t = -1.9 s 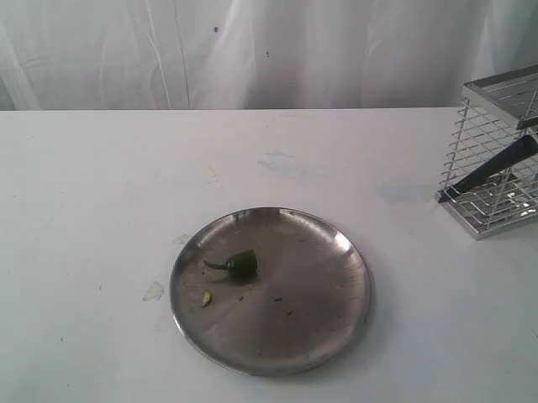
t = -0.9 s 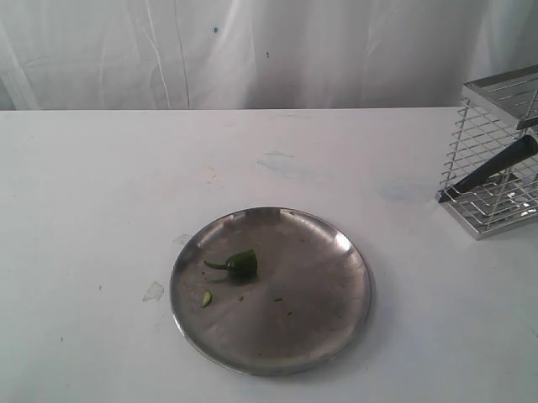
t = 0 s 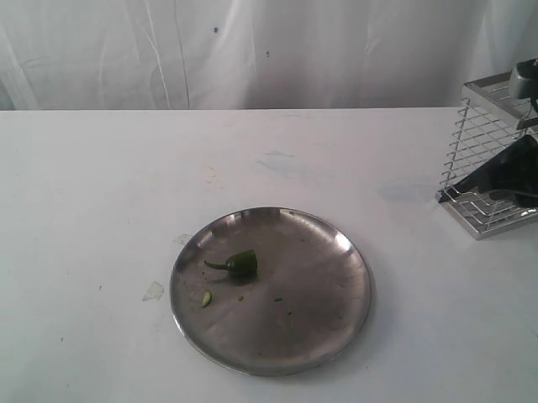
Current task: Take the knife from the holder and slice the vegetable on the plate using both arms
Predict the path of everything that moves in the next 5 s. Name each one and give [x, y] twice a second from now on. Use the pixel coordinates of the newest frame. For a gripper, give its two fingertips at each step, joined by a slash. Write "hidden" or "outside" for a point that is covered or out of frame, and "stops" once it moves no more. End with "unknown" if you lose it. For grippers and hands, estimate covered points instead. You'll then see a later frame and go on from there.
black knife: [492, 168] [484, 191] [484, 191] [484, 191] [484, 191] [484, 191] [484, 191] [484, 191] [484, 191] [479, 193] [473, 183]
wire knife holder: [500, 153] [498, 151] [498, 151] [498, 151] [498, 151] [498, 151] [498, 151] [498, 151] [498, 151] [493, 151] [489, 146]
robot's right gripper: [488, 197]/[530, 192] [482, 158]/[525, 157] [495, 154]/outside [508, 200]/outside [519, 162]/outside [480, 157]/[495, 178] [518, 169]/outside [495, 183]/[522, 222] [477, 186]/[498, 225] [477, 200]/[484, 215] [485, 181]/[492, 196]

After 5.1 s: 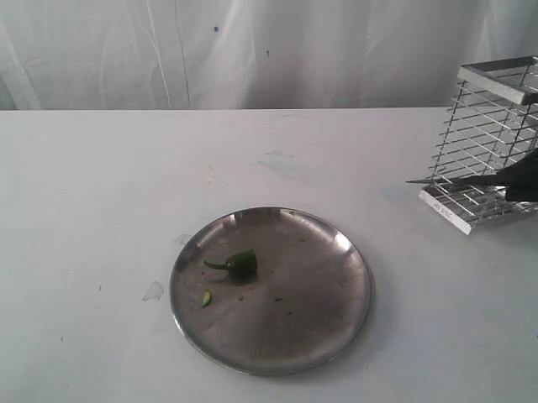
black knife: [472, 181] [492, 209] [497, 213] [479, 213] [477, 223] [477, 229] [477, 229] [477, 229] [477, 229] [477, 229] [475, 238]
wire knife holder: [488, 144] [493, 158] [492, 159] [478, 160] [481, 168] stops
robot's right gripper: [492, 180]/[499, 194] [515, 204]/[525, 216] [525, 214]/[536, 226] [507, 199]/[517, 212] [498, 199]/[521, 227] outside outside outside outside outside/[533, 220] outside

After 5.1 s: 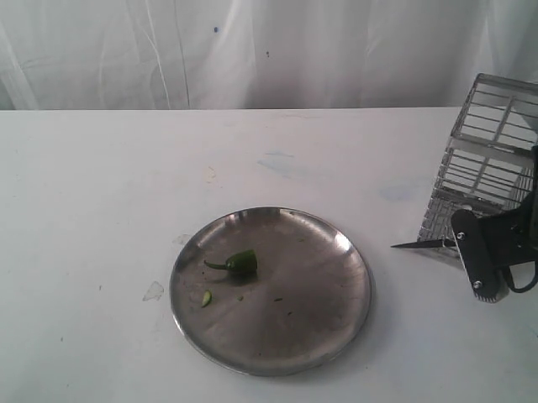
black knife: [474, 240] [490, 238] [500, 236] [500, 236] [501, 236] [501, 236] [502, 237] [517, 233] [535, 210] hidden [450, 269]
wire knife holder: [484, 170] [492, 170] [493, 168] [493, 168] [492, 168] [492, 168] [492, 169] [503, 170] [500, 161] stops
robot's right gripper: outside outside outside outside outside outside outside outside outside outside [512, 296]/[523, 278]

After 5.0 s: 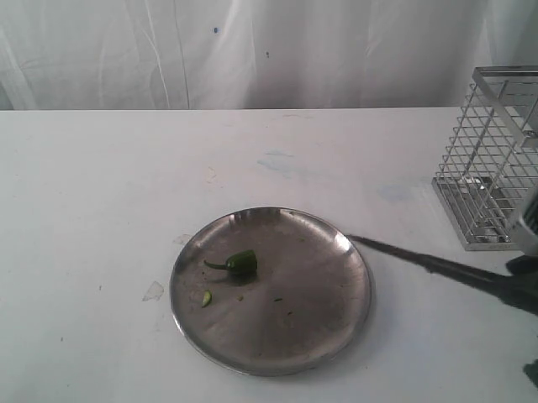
black knife: [450, 269] [390, 257] [367, 229] [351, 245] [354, 266] stops
round steel plate: [271, 290] [271, 290] [271, 290] [271, 288] [281, 268] [283, 264] stops
green pepper with stem: [238, 263] [238, 263] [238, 263] [239, 261] [250, 242] [253, 238] stops
small pepper slice: [206, 299] [206, 299] [206, 299] [207, 296] [219, 272] [222, 267] stops
robot's right gripper: [498, 297]/[509, 280] [405, 253]/[418, 247] [385, 221]/[399, 219] [369, 248]/[383, 249] [368, 296]/[380, 297] [367, 296]/[384, 297] [362, 297]/[390, 296] [353, 277]/[382, 279] [344, 250]/[366, 262] [366, 292]/[398, 299] [359, 305]/[390, 313]

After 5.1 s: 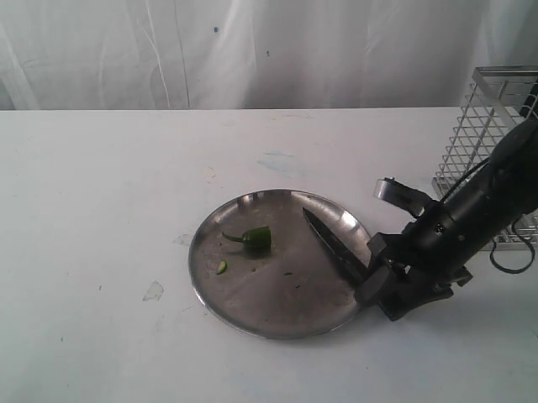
black knife: [354, 264] [348, 267] [336, 255] [324, 210] [346, 187] [329, 197] [314, 205] [314, 200] [321, 196] [333, 193] [336, 191]
robot's left gripper: outside outside outside outside outside outside outside outside [107, 274]/[109, 277] [215, 238]/[220, 276] [222, 247]/[234, 283]
robot's right gripper: [355, 304]/[385, 313] [346, 318]/[363, 327] [351, 322]/[361, 327] [347, 245]/[358, 242] [362, 267]/[374, 263] [343, 276]/[356, 270] [341, 279]/[353, 275] [335, 283]/[348, 279] [336, 274]/[349, 270] [354, 271]/[367, 268] [354, 268]/[368, 266]

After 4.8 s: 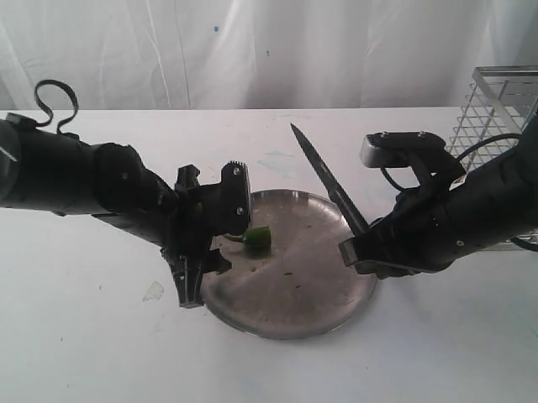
black knife: [335, 191] [338, 192] [340, 194] [333, 196] [355, 196] [355, 192] [355, 192] [350, 201] [301, 228] [296, 242] [296, 221]
green pepper with stem: [253, 238] [253, 238] [253, 239] [253, 239] [253, 239] [257, 238] [263, 241] stops
robot's left gripper: [224, 231]/[232, 269] [218, 237]/[234, 272] [225, 213]/[237, 252] [261, 224]/[267, 258] [247, 215]/[253, 247] [250, 232]/[253, 251] [255, 243]/[264, 256] [248, 237]/[269, 264] [220, 195]/[221, 197] [247, 167]/[249, 168] [271, 178]/[273, 179]
robot's right gripper: [354, 268]/[368, 265] [354, 268]/[368, 266] [360, 271]/[373, 268] [362, 263]/[375, 258] [385, 260]/[399, 255] [385, 257]/[399, 252] [384, 255]/[397, 250] [378, 263]/[392, 258] [353, 280]/[362, 269] [350, 288]/[357, 277] [341, 271]/[349, 261]

